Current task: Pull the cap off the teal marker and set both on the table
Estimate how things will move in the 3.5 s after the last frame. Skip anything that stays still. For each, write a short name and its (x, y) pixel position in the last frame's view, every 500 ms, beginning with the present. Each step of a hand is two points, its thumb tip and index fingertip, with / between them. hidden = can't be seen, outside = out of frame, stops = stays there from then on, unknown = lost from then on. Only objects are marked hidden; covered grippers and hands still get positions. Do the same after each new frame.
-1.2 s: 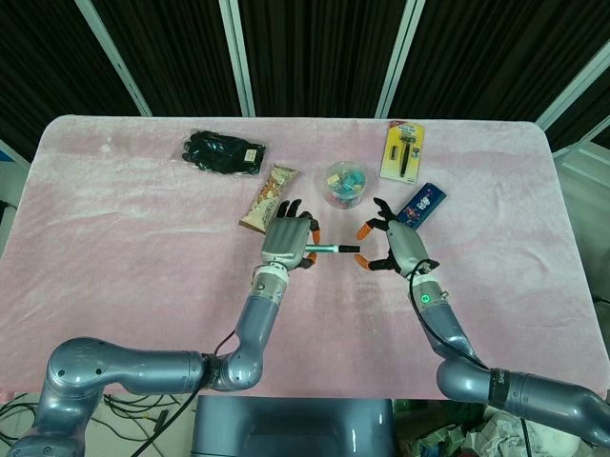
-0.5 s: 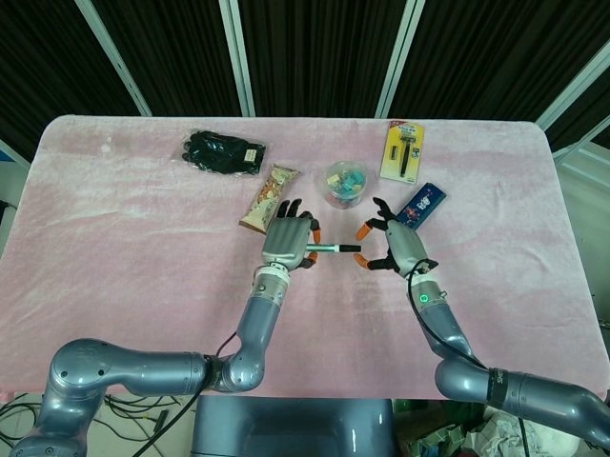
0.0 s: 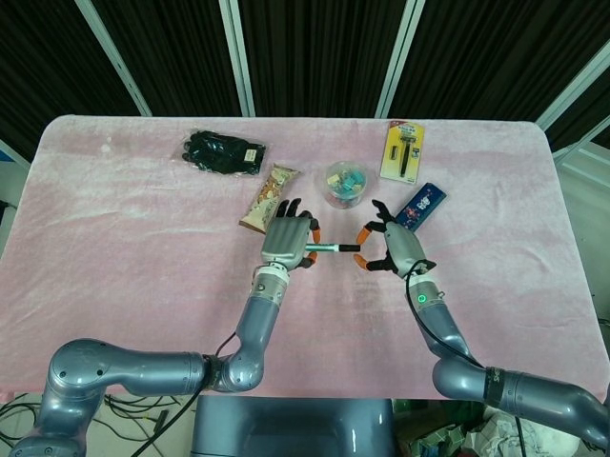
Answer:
teal marker: (323, 248) (324, 249) (320, 248) (300, 248) (280, 257) (283, 265) stops
black marker cap: (350, 248) (350, 249) (361, 249) (375, 253) (376, 266) (367, 274) stops
left robot hand: (315, 252)/(316, 243) (315, 253)/(317, 244) (311, 252)/(314, 243) (292, 252)/(295, 244) (273, 264)/(276, 251) (278, 274)/(283, 238) (242, 268)/(252, 208) (188, 267)/(199, 206)
right robot hand: (355, 254)/(358, 244) (355, 254)/(358, 246) (366, 254)/(369, 247) (380, 258)/(384, 251) (381, 270)/(386, 253) (396, 267)/(406, 224) (464, 261)/(486, 199) (520, 275)/(544, 207)

